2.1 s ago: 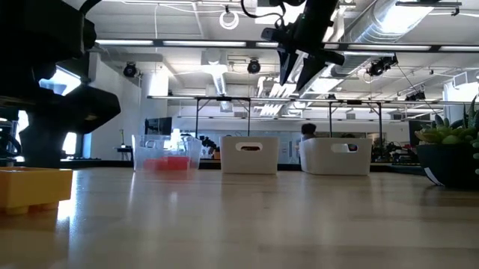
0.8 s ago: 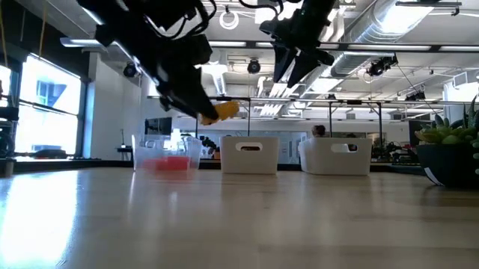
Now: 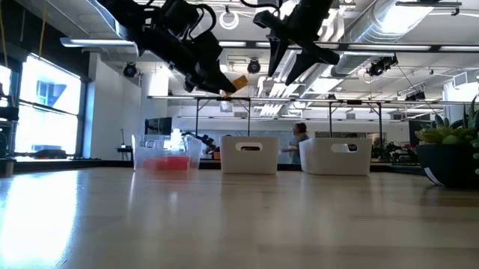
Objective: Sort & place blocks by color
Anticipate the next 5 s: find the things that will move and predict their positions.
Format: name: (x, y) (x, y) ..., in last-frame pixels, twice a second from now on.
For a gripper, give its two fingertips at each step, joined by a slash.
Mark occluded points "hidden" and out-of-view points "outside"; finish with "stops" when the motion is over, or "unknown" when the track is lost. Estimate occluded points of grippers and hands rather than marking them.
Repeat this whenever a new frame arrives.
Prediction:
yellow block: (234, 87) (242, 104) (246, 120) hidden hidden hidden hidden hidden hidden hidden hidden
robot's left gripper: (232, 93)/(235, 91) (240, 110)/(243, 109) (244, 127)/(248, 125) (229, 134)/(233, 132) (223, 113)/(228, 109) (224, 111)/(228, 108) (226, 111)/(230, 107) (211, 107)/(217, 103) (191, 84)/(198, 78) (156, 72)/(161, 65) (144, 65)/(144, 55)
robot's right gripper: (270, 78)/(285, 85) (268, 61)/(287, 72) (272, 68)/(294, 80) (290, 88)/(310, 95) (342, 75)/(364, 84) (440, 62)/(473, 65) outside outside outside outside outside

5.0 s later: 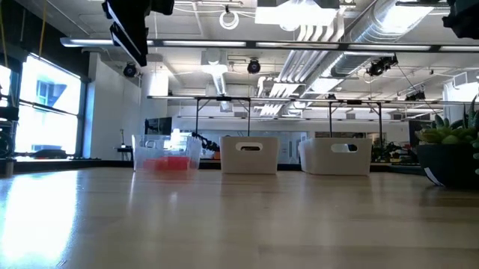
robot's left gripper: (144, 65)/(144, 55) (145, 65)/(144, 55) (145, 65)/(144, 55) (145, 65)/(144, 55) (145, 65)/(145, 55) (147, 65)/(147, 56) (150, 64)/(150, 55) (150, 64)/(150, 55) (151, 65)/(151, 56) (155, 63)/(155, 54) (159, 62)/(160, 52)

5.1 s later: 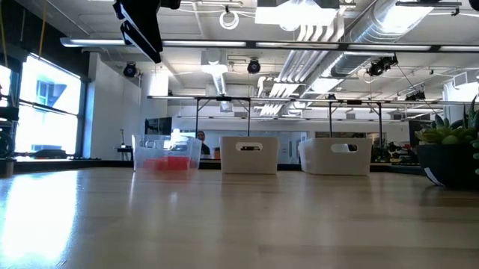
green block: hidden hidden hidden hidden hidden (384, 109) (342, 104) (321, 111) (333, 135) hidden hidden
robot's left gripper: (159, 62)/(160, 52) (158, 62)/(160, 52) (158, 62)/(161, 52) (159, 62)/(161, 53) (159, 62)/(161, 53) (159, 62)/(161, 53) (159, 62)/(159, 54) (153, 63)/(161, 52) (132, 59)/(142, 47) (103, 45)/(114, 28) (58, 49)/(69, 26)
robot's right gripper: outside outside outside outside outside outside (313, 104)/(325, 111) (311, 107)/(318, 109) (328, 139)/(333, 139) (326, 141)/(335, 140) (318, 107)/(329, 112)

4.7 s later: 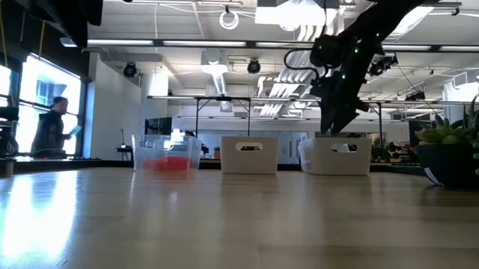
red block: hidden hidden hidden hidden hidden hidden (68, 152) (159, 128) (171, 134) (163, 148) (155, 162)
robot's left gripper: (86, 45)/(97, 26) (42, 58)/(54, 38) outside outside outside outside (114, 152)/(115, 153) (183, 128)/(189, 127) (180, 125)/(186, 124) (171, 127)/(182, 124) (186, 97)/(193, 89)
robot's right gripper: (322, 136)/(332, 137) (318, 96)/(329, 103) (318, 95)/(331, 102) (318, 95)/(331, 102) (318, 95)/(331, 102) (318, 95)/(331, 102) (320, 96)/(332, 103) (329, 102)/(341, 104) (331, 103)/(343, 104) (325, 100)/(337, 104) (314, 91)/(327, 98)

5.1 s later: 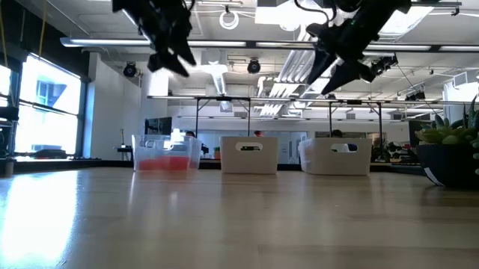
robot's left gripper: (188, 81)/(195, 71) (172, 22)/(168, 2) (138, 24)/outside (134, 55)/(129, 36) (134, 86)/(132, 68) (134, 86)/(133, 69) (134, 85)/(133, 70) (135, 80)/(131, 73) stops
robot's right gripper: (310, 86)/(322, 95) (283, 46)/(294, 63) (278, 24)/(288, 45) (291, 13)/(297, 33) (346, 1)/(350, 18) (367, 28)/(370, 42) (380, 46)/(371, 65) (397, 47)/(380, 68) (392, 51)/(378, 73) stops

